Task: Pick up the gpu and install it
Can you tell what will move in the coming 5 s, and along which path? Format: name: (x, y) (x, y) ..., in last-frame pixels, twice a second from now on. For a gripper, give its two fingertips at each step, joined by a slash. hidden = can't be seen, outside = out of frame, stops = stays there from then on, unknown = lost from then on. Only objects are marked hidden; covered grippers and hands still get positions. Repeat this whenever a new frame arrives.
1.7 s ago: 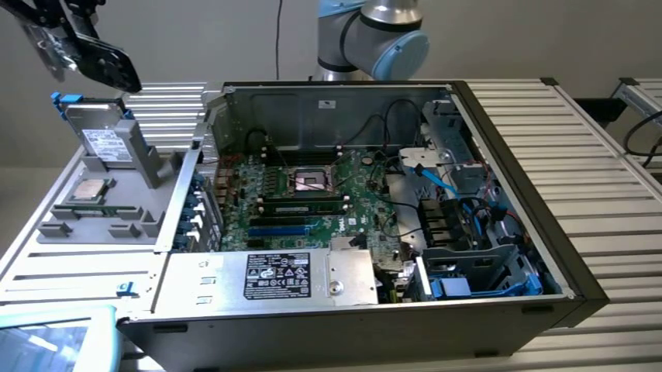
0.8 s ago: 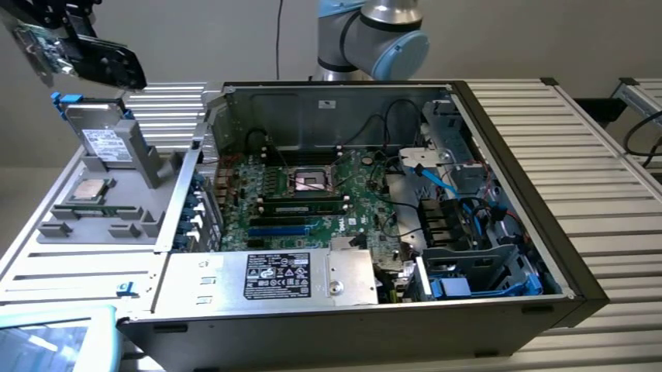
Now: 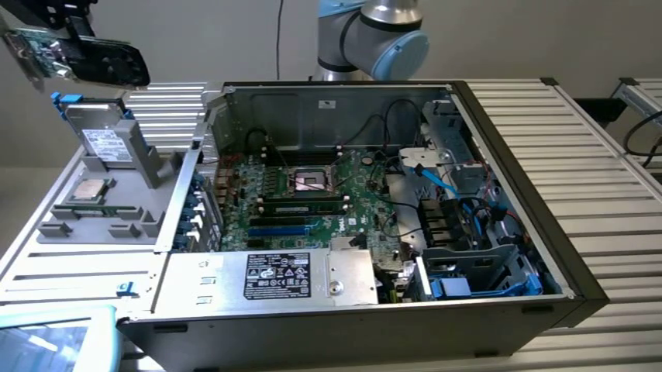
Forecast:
graphics card with black cooler: (80, 58) (79, 59) (79, 59) (79, 59) (88, 59) (98, 59) (108, 60) (117, 60) (131, 60) (148, 60) (166, 61)
gripper: (88, 49)/(79, 56) (87, 50)/(79, 57) (87, 50)/(80, 57) (87, 50)/(80, 57) (87, 50)/(80, 57) (95, 50)/(89, 57) (110, 50)/(104, 57) (126, 50)/(120, 57) (141, 50)/(136, 57) (157, 50)/(152, 57) (174, 50)/(170, 57)

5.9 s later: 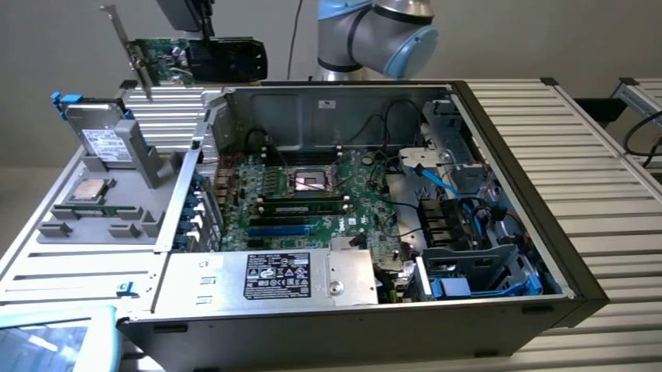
graphics card with black cooler: (197, 61) (216, 61) (235, 61) (254, 60) (260, 60) (264, 60) (268, 60) (271, 60) (272, 62) (273, 68) (273, 77)
gripper: (207, 49)/(204, 57) (226, 49)/(224, 56) (245, 49)/(243, 56) (263, 48)/(262, 56) (279, 48)/(278, 55) (280, 48)/(279, 55) (280, 48)/(279, 55) (280, 48)/(279, 55) (279, 51)/(279, 58) (280, 57)/(279, 64) (280, 64)/(279, 71)

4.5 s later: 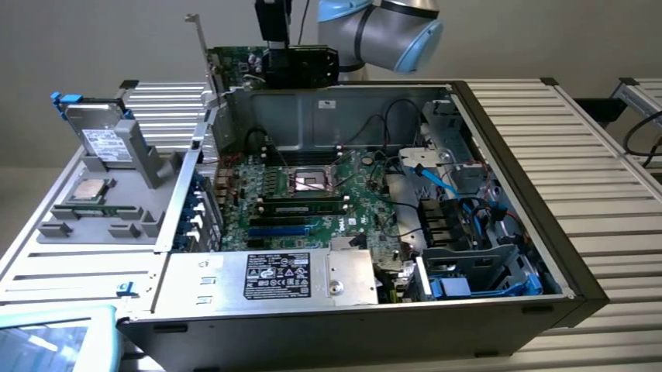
graphics card with black cooler: (273, 68) (273, 77) (272, 86) (272, 94) (273, 105) (273, 116) (274, 126) (274, 136) (275, 147) (275, 156) (273, 162)
gripper: (280, 57)/(279, 64) (280, 64)/(279, 71) (279, 76)/(279, 84) (280, 84)/(279, 92) (280, 92)/(279, 100) (280, 107)/(280, 116) (281, 119)/(280, 128) (281, 132)/(281, 142) (282, 141)/(281, 151) (282, 147)/(281, 157) (281, 153)/(280, 163)

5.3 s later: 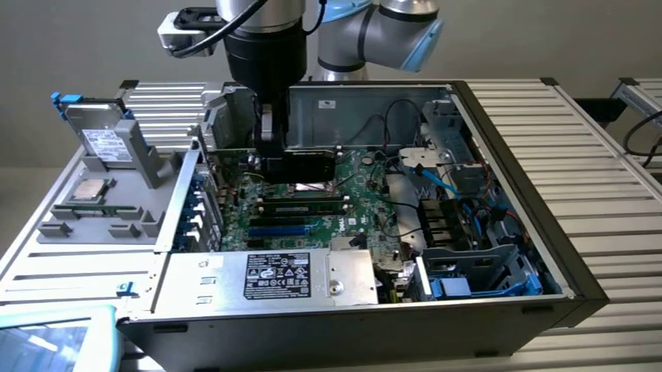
graphics card with black cooler: (272, 165) (269, 171) (267, 177) (267, 182) (267, 186) (267, 188) (267, 192) (267, 197) (267, 201) (266, 205) (266, 209)
gripper: (279, 156)/(278, 166) (277, 161)/(276, 171) (276, 168)/(275, 178) (276, 174)/(275, 184) (276, 177)/(275, 187) (276, 179)/(275, 189) (276, 183)/(275, 193) (276, 187)/(275, 197) (276, 191)/(275, 201) (276, 195)/(275, 205) (275, 199)/(274, 209)

